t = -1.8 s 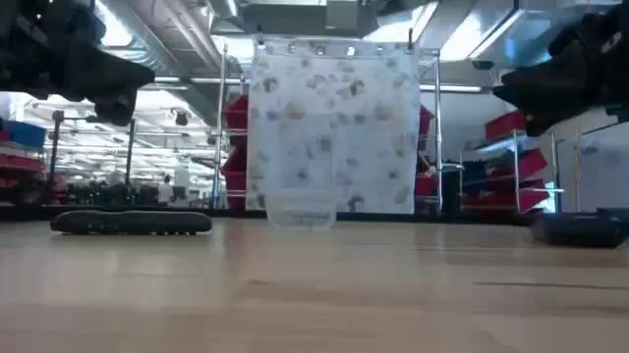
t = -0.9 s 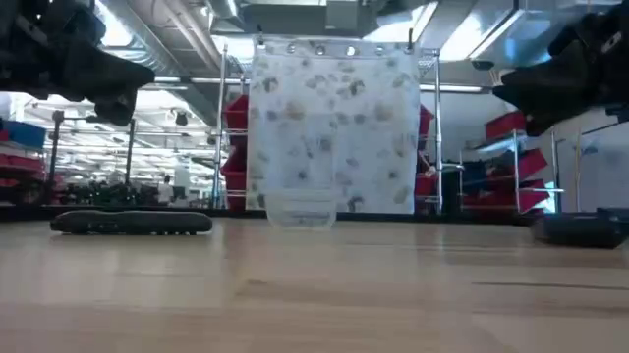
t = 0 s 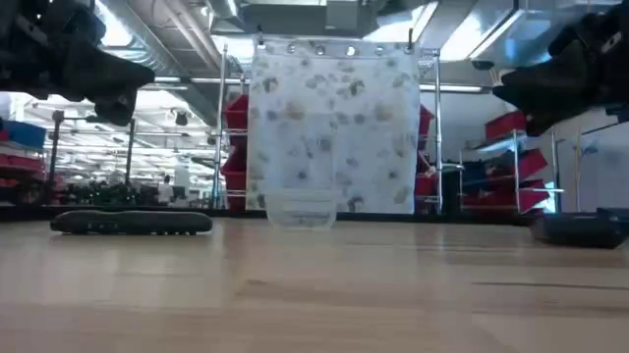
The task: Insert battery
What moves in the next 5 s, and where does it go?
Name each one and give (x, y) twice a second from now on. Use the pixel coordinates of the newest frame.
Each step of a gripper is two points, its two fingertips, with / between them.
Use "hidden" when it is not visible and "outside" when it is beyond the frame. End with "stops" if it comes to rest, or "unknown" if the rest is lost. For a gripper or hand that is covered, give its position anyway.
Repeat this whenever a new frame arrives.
black remote control: (131, 223) (131, 223) (131, 223) (131, 223) (131, 223) (131, 223) (131, 223) (142, 221) (191, 211) (261, 222) (316, 232)
black battery cover: (175, 219) (175, 219) (175, 219) (175, 219) (175, 219) (175, 219) (175, 219) (185, 217) (231, 209) (302, 219) (357, 228)
left gripper: (153, 76)/(126, 124) (153, 76)/(126, 124) (156, 65)/(126, 118) (165, 29)/(132, 74) (178, 50)/(159, 46) (167, 157)/(166, 126) (127, 222)/(131, 209) (140, 227)/(141, 216) (181, 218)/(181, 210) (252, 230)/(250, 221) (305, 237)/(301, 228)

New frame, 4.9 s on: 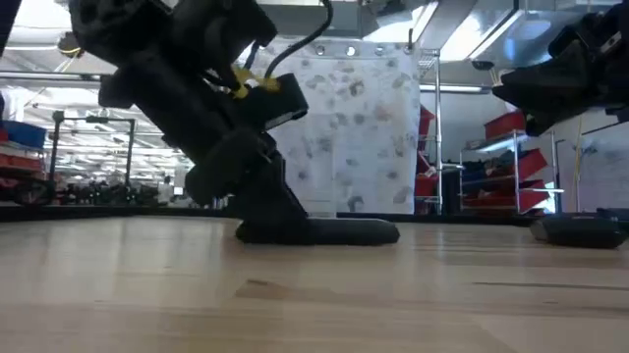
black remote control: (317, 231) (310, 232) (304, 233) stops
black battery cover: (358, 227) (354, 228) (351, 228) (350, 228) (351, 229) (387, 232) (410, 235) (382, 234) (363, 232) stops
left gripper: (309, 239)/(305, 229) (290, 230)/(287, 224) (271, 220)/(269, 218) (266, 209)/(264, 207) (266, 213)/(264, 211) (267, 217)/(265, 215) (269, 218)/(267, 216) (266, 218)/(264, 216) (249, 205)/(248, 202) (224, 184)/(225, 180) (222, 184)/(224, 180)
right gripper: (493, 91)/(531, 135) (448, 74)/(492, 123) (403, 57)/(454, 110) (338, 119)/(402, 145) (345, 191)/(370, 197) (375, 197)/(379, 200) (414, 225)/(399, 183) (414, 193)/(405, 164) (368, 156)/(374, 157) (312, 161)/(318, 165) (314, 182)/(320, 184)

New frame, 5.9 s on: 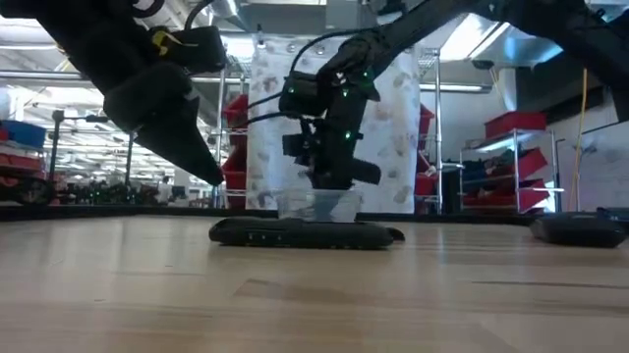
right gripper: (319, 221)/(323, 218) (319, 188)/(322, 185) (320, 208)/(322, 205) (320, 220)/(323, 217) (320, 218)/(323, 215) (322, 207)/(324, 203) (324, 188)/(326, 186) (326, 175)/(328, 173) (327, 181)/(329, 178) (329, 187)/(331, 184) (328, 190)/(330, 187)

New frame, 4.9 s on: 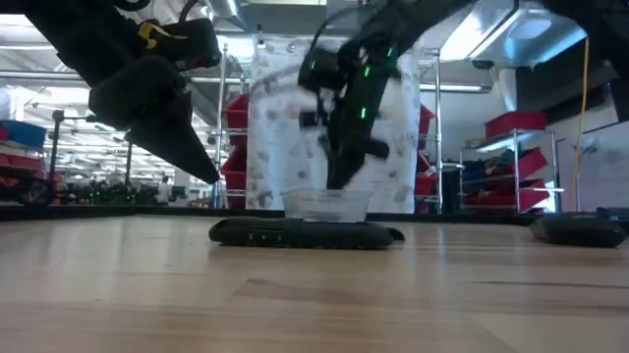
cylindrical battery: (331, 191) (263, 208) (195, 225) (19, 242) hidden (117, 235) (163, 233) hidden hidden hidden hidden
left gripper: (215, 182)/(217, 178) (210, 176)/(212, 173) (204, 171)/(207, 167) (59, 180)/(120, 180) outside (35, 226)/(46, 219) (82, 201)/(85, 196) (119, 207)/(122, 202) (134, 209)/(137, 205) stops
right gripper: (330, 192)/(332, 188) (319, 183)/(323, 182) (309, 174)/(314, 176) (302, 159)/(307, 163) (301, 158)/(306, 163) (299, 156)/(304, 161) (288, 154)/(288, 158) (286, 202)/(265, 201) (288, 224)/(265, 221) (291, 226)/(280, 224) (314, 193)/(309, 190)

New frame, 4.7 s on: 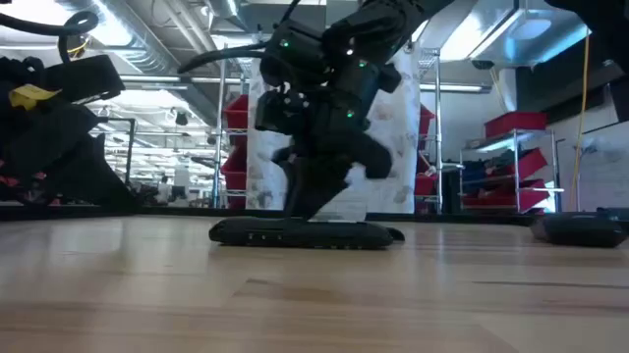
left gripper: (136, 210)/(139, 206) (129, 209)/(132, 205) (171, 211)/(174, 207) (208, 235)/(212, 231) (213, 228)/(216, 224) (203, 208)/(206, 205) (194, 193)/(197, 189) (189, 190)/(192, 186) (183, 187)/(186, 183) stops
right gripper: (292, 226)/(285, 224) (329, 172)/(325, 168) (302, 178)/(297, 173) (275, 194)/(272, 190) (262, 226)/(257, 221) (251, 227)/(242, 221) (246, 226)/(235, 219) (268, 212)/(262, 208) (290, 198)/(290, 198) (308, 189)/(313, 192) (309, 201)/(314, 203)

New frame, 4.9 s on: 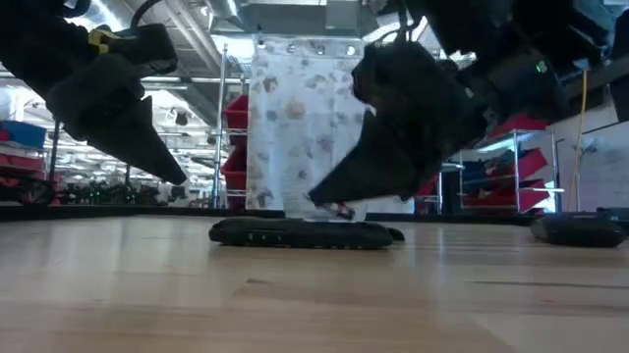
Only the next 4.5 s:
cylindrical battery: (330, 206) (327, 222) (328, 221) (329, 221) (329, 220) (329, 224) hidden hidden hidden hidden
left gripper: (182, 183)/(185, 179) (184, 181)/(187, 177) (194, 172)/(197, 168) (203, 162)/(206, 158) (250, 176)/(253, 171) (273, 218)/(274, 214) stops
right gripper: (310, 197)/(314, 200) (307, 215)/(312, 217) (305, 196)/(310, 200) (303, 176)/(309, 182) (297, 199)/(302, 203) (301, 211)/(306, 214) (323, 220)/(328, 222) (331, 117)/(335, 119) (336, 196)/(329, 192) (334, 222)/(327, 217)

